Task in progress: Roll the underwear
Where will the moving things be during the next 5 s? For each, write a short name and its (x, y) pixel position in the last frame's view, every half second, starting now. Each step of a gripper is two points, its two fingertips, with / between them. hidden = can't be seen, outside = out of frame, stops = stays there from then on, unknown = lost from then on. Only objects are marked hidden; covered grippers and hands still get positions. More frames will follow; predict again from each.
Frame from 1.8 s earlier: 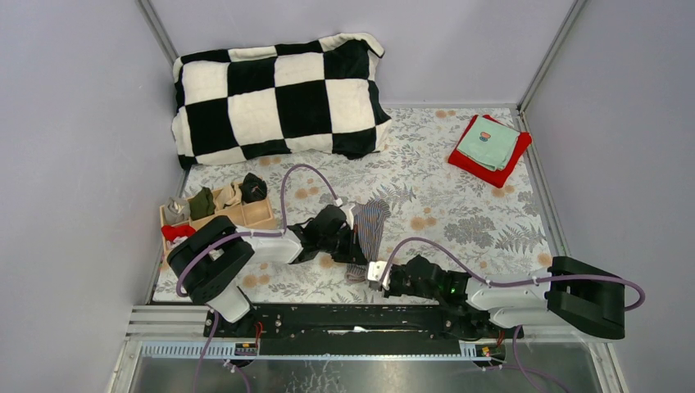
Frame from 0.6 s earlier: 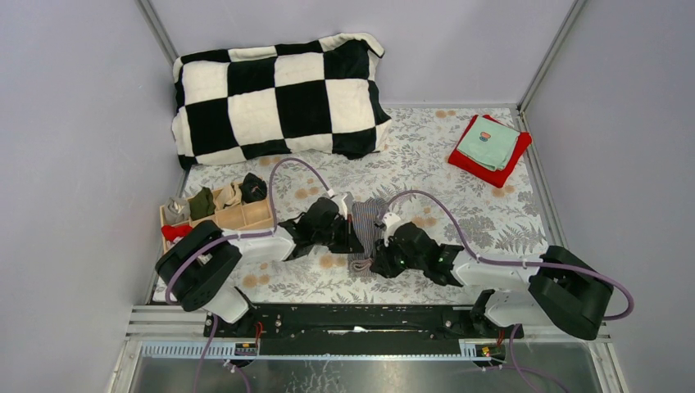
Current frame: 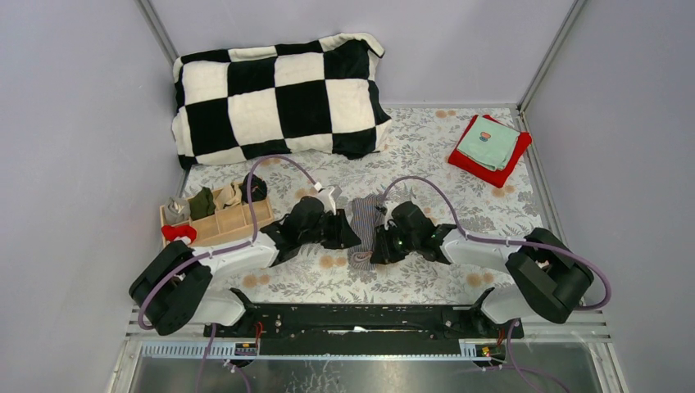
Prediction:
robot's left gripper: (355, 239)/(360, 239) (348, 244)/(359, 246) (353, 252)/(364, 256) (357, 250)/(362, 252) (361, 249)/(363, 250) (364, 247)/(365, 248) (365, 247)/(366, 247) (360, 247)/(362, 247) stops
robot's right gripper: (372, 260)/(374, 259) (372, 256)/(374, 256) (372, 256)/(374, 256) (372, 256)/(374, 256) (372, 253)/(378, 253) (377, 241)/(388, 234) (375, 249)/(376, 231) (376, 260)/(370, 245) (372, 262)/(365, 249) (371, 269)/(362, 258) (372, 260)/(362, 251)

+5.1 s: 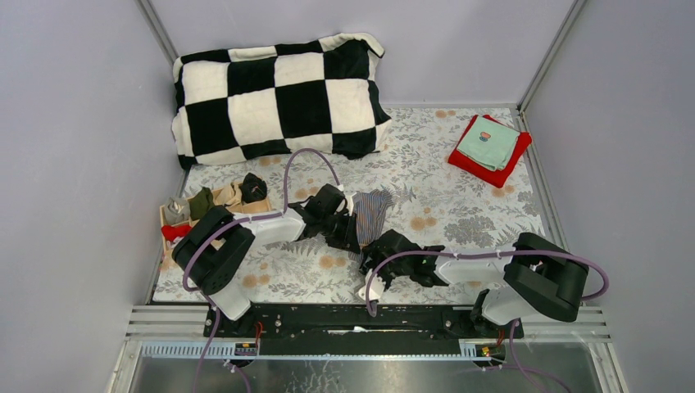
grey striped underwear: (368, 224) (366, 225) (365, 235) (362, 240) stops
robot's left gripper: (357, 250)/(358, 250) (342, 247)/(353, 249) (322, 227)/(339, 228) (339, 233)/(349, 234) (354, 238)/(357, 238) (354, 249)/(354, 250) (352, 250)/(352, 250) (350, 248)/(350, 248) (349, 248)/(349, 248) (346, 248)/(346, 248) (337, 229)/(337, 229)
robot's right gripper: (372, 258)/(363, 250) (366, 255)/(366, 255) (362, 264)/(362, 264) (356, 267)/(356, 267) (356, 267)/(356, 267) (362, 261)/(362, 261) (363, 257)/(363, 257) (364, 251)/(364, 251) stops

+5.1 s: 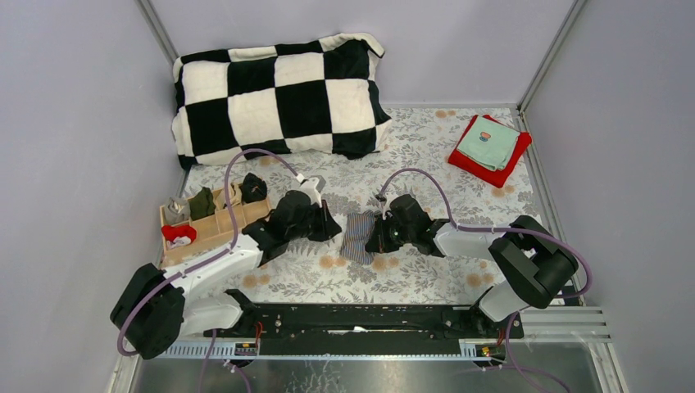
robot's left gripper: (342, 229)/(342, 229) (357, 247)/(357, 247) (356, 244)/(356, 244) stops
robot's right gripper: (369, 248)/(369, 248) (369, 248)/(369, 248) (368, 249)/(374, 247) (377, 248)/(389, 246) (371, 244)/(383, 246) (370, 250)/(380, 252) (374, 251)/(375, 251) (374, 251)/(374, 251) (374, 251)/(374, 251) (370, 232)/(381, 226) (367, 262)/(367, 243)

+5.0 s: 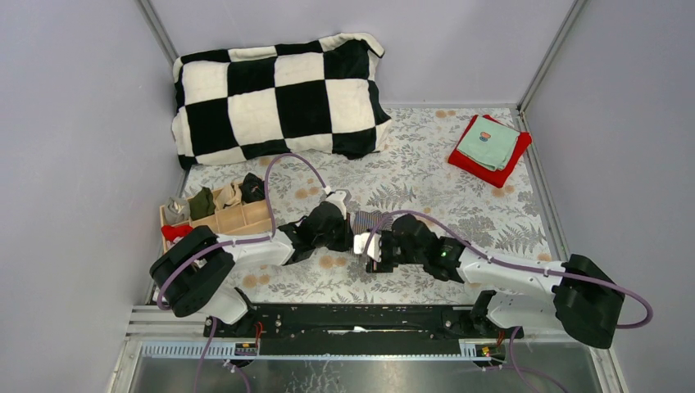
grey striped underwear: (367, 235) (368, 234) (368, 235) (368, 235) (365, 238) (360, 241) (358, 245) (363, 246) (370, 246) (373, 246) (376, 246)
robot's left gripper: (357, 240)/(357, 240) (357, 241)/(357, 241) (357, 241)/(357, 241) (357, 241)/(357, 241) (339, 231)/(339, 231) (331, 228)/(331, 228) (330, 229)/(330, 229) (332, 229)/(332, 229) (339, 234)/(339, 234) (352, 231)/(352, 231) (373, 235)/(373, 235)
robot's right gripper: (367, 261)/(367, 242) (371, 262)/(368, 244) (373, 260)/(368, 242) (370, 253)/(369, 248) (369, 250)/(369, 250) (362, 256)/(362, 256) (362, 259)/(362, 259) (365, 257)/(365, 257) (373, 253)/(373, 253) (381, 254)/(381, 254) (384, 254)/(384, 254)

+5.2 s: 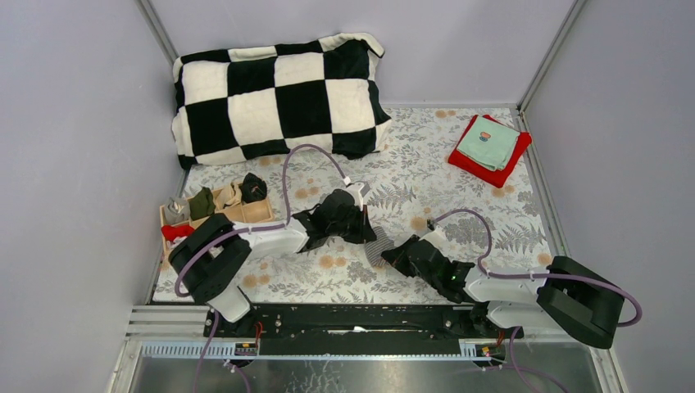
grey striped underwear: (378, 246) (381, 246) (383, 246) (383, 248) (383, 249) (382, 248) (388, 236) (391, 234) (395, 233) (400, 228) (406, 221)
wooden divider box with rolled garments: (216, 217) (216, 217) (216, 217) (216, 217) (216, 217) (216, 217) (216, 217) (216, 217) (216, 217) (230, 213) (265, 212)
robot's left gripper: (376, 235)/(376, 235) (383, 234)/(383, 234) (383, 234)/(383, 234) (382, 235)/(382, 235) (382, 235)/(382, 235) (377, 228)/(377, 228) (346, 209)/(346, 209) (276, 204)/(291, 197) (268, 209)/(286, 202) (275, 211)/(290, 206) (316, 220)/(331, 219)
robot's right gripper: (385, 254)/(385, 254) (391, 255)/(400, 259) (399, 239)/(419, 245) (387, 234)/(405, 239) (384, 244)/(394, 246) (388, 246)/(388, 246) (395, 236)/(395, 236) (401, 233)/(401, 233) (403, 233)/(403, 233) (406, 232)/(406, 232) (413, 224)/(413, 224)

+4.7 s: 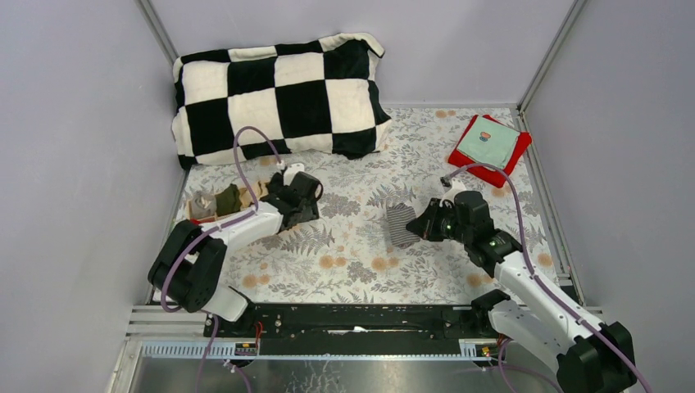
grey striped underwear: (403, 225) (408, 218) (383, 220) (340, 219) (332, 221) (330, 224) stops
wooden divider box with rolled garments: (241, 211) (286, 213) stops
robot's left gripper: (297, 214)/(312, 211) (333, 228)/(348, 227) (299, 191)/(318, 185) (239, 193)/(262, 182) (214, 197)/(240, 184) (196, 196)/(223, 180) (195, 196)/(222, 180) (196, 196)/(223, 180) (198, 195)/(225, 180) stops
robot's right gripper: (409, 226)/(409, 226) (415, 220)/(415, 220) (396, 215)/(396, 215) (340, 214)/(340, 214) (332, 216)/(332, 216) (331, 221)/(331, 221) (329, 220)/(329, 220) (325, 219)/(325, 219) (323, 219)/(323, 219) (321, 221)/(323, 218) (313, 221)/(322, 211)

